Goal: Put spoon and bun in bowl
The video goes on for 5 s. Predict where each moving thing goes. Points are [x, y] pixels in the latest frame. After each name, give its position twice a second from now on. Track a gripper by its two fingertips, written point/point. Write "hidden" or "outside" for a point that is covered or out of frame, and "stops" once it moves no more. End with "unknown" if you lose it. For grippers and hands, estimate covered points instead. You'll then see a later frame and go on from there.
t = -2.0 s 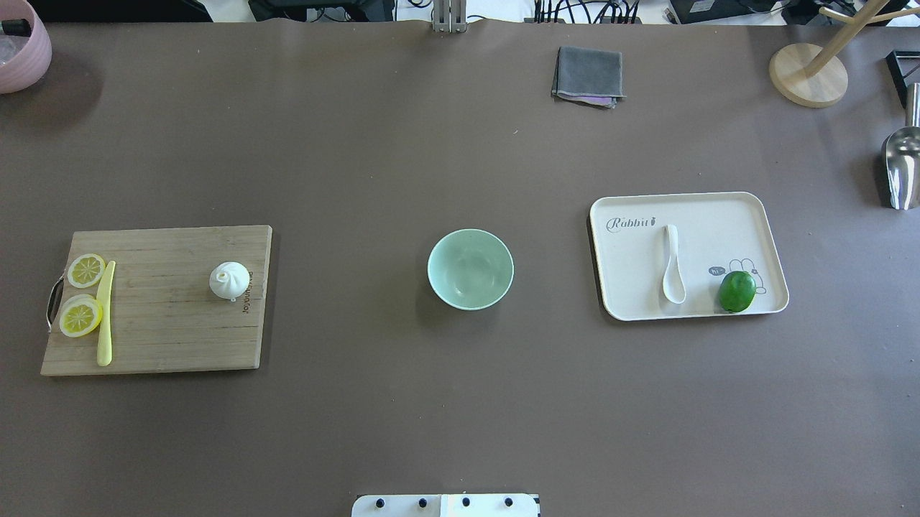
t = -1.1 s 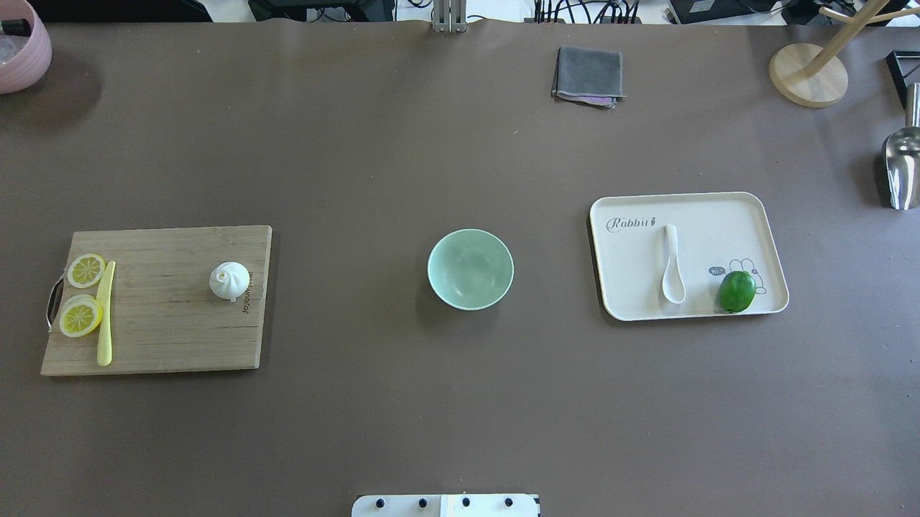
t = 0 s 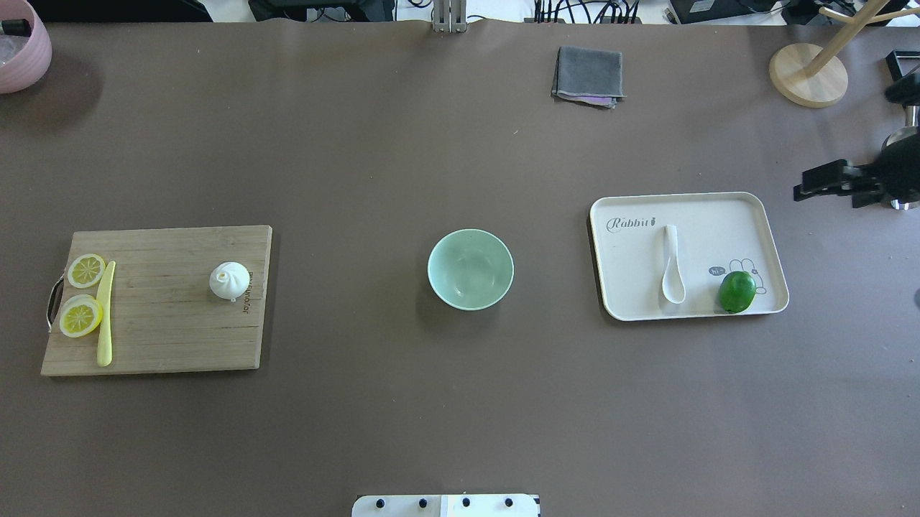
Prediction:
white ceramic spoon: [673, 267] [673, 267] [673, 267] [673, 267] [670, 266] [639, 262] [569, 257] [499, 251] [477, 261] stops
robot's left gripper: outside outside outside outside outside outside outside outside outside outside [64, 154]/[104, 168]
robot's right gripper: [794, 195]/[850, 201] [676, 213]/[726, 218] [665, 235]/[700, 237] [662, 249]/[689, 251] [670, 252]/[679, 252] [643, 239]/[652, 241] [565, 229]/[573, 234] [502, 233]/[509, 239] [484, 226]/[505, 246] [526, 202]/[577, 230] [663, 159]/[728, 170]

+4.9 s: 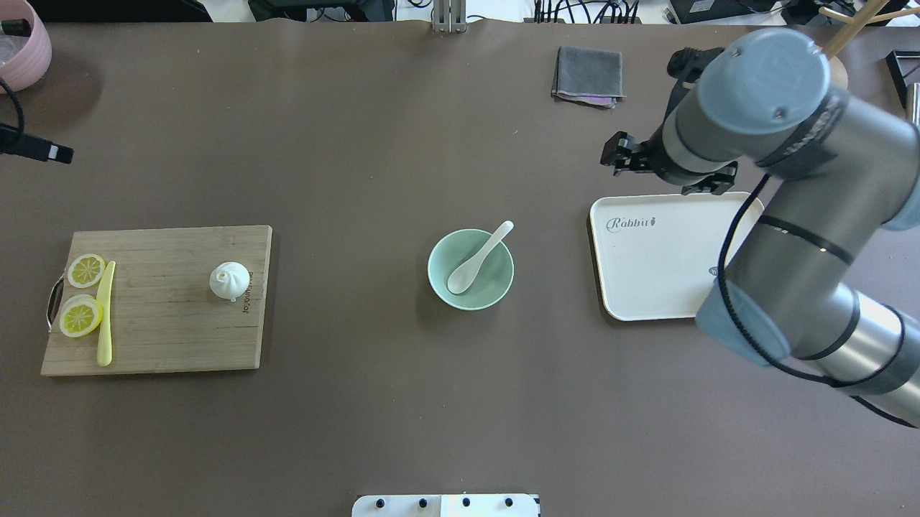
white steamed bun: [230, 280] [230, 280] [230, 280] [230, 280] [240, 274] [312, 271] [414, 269] [464, 263] [467, 279] [470, 290] [471, 291]
robot's left gripper: [38, 144]/[79, 159] [126, 183]/[166, 198] [205, 244]/[248, 263] [218, 267]/[256, 285] [237, 269]/[260, 280] [303, 252]/[312, 255] [426, 269]/[433, 271] [471, 262]/[494, 267] [456, 257]/[506, 267] [457, 256]/[508, 267] [420, 231]/[472, 241]
robot's right gripper: [625, 169]/[687, 185] [798, 161]/[864, 156] outside outside outside outside outside outside outside outside outside

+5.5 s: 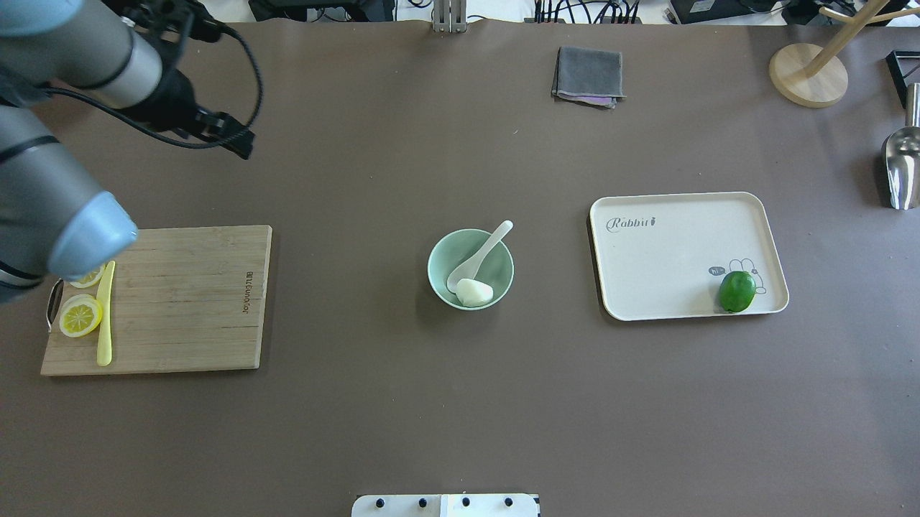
robot's left gripper: [198, 137]/[252, 156] outside outside outside outside outside stops

